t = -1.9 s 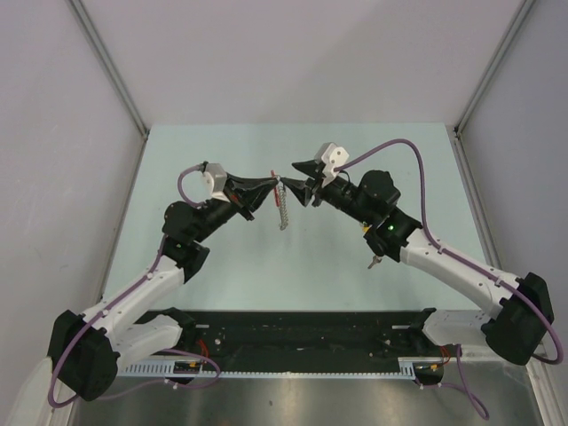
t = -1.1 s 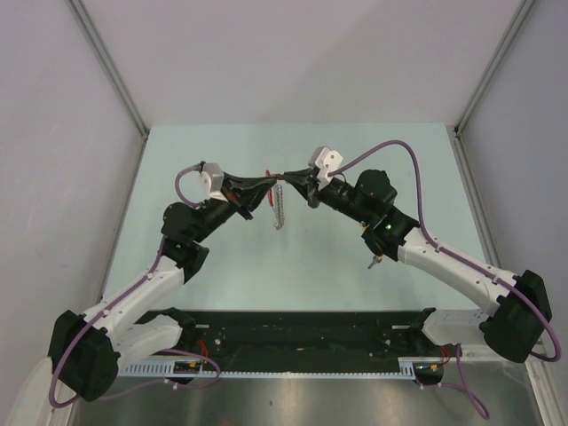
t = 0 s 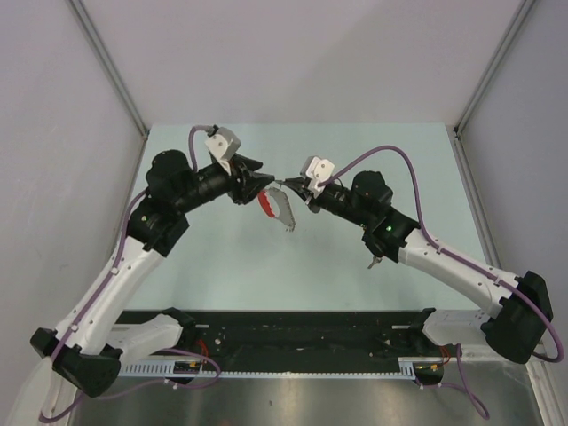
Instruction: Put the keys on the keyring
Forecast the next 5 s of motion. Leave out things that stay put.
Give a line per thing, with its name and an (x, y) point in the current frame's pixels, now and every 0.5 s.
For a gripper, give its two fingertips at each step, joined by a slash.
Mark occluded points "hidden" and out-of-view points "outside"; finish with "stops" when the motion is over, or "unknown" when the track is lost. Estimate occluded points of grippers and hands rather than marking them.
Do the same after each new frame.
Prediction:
key with black tag: (281, 185) (279, 188) (278, 189) (277, 190) (276, 190) (276, 189) (277, 191) (278, 193) (277, 194) stops
robot's left gripper: (263, 165)/(274, 176) (267, 183)/(274, 191) (274, 190)/(275, 191) (272, 185)/(272, 185) (271, 180)/(271, 180) (260, 177)/(264, 181) (265, 176)/(272, 185) (269, 187)/(273, 192) (274, 192)/(274, 192) (268, 187)/(268, 187) (267, 186)/(267, 186)

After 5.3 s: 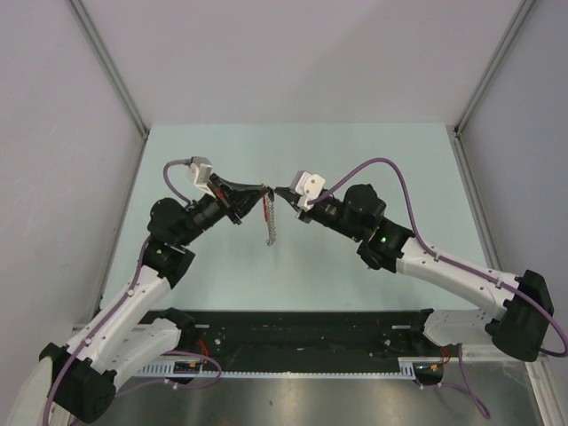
metal key holder with red handle: (269, 215) (267, 211) (269, 209) (270, 210) (270, 212) (262, 201) (266, 197) (280, 189) (286, 206) (280, 225) (277, 231)
robot's left gripper: (265, 186)/(265, 186) (262, 184)/(262, 184) (265, 180)/(265, 180) (265, 184)/(265, 184) (265, 183)/(265, 183) (259, 178)/(259, 178) (265, 174)/(265, 174) (278, 165)/(278, 165) (285, 180)/(285, 180) (271, 210)/(271, 210) (259, 224)/(261, 224)
robot's right gripper: (276, 188)/(276, 188) (272, 190)/(272, 190) (274, 187)/(274, 187) (277, 187)/(277, 187) (277, 196)/(279, 192) (296, 192)/(317, 169) (309, 203)/(334, 187) (318, 198)/(346, 184) (319, 199)/(347, 185) (318, 200)/(346, 186) (319, 206)/(347, 192)

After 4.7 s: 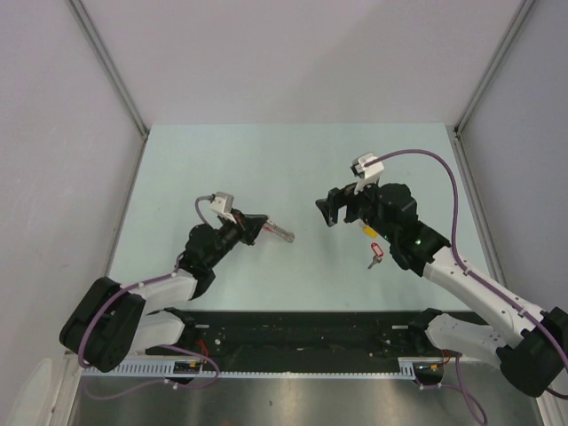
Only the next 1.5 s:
robot's left gripper: (265, 215)/(265, 216) (258, 224)/(262, 225) (211, 193)/(235, 187) (135, 194)/(168, 181)
robot's right gripper: (318, 201)/(346, 186) (321, 206)/(348, 193) (362, 187)/(392, 186) (416, 180)/(446, 194)

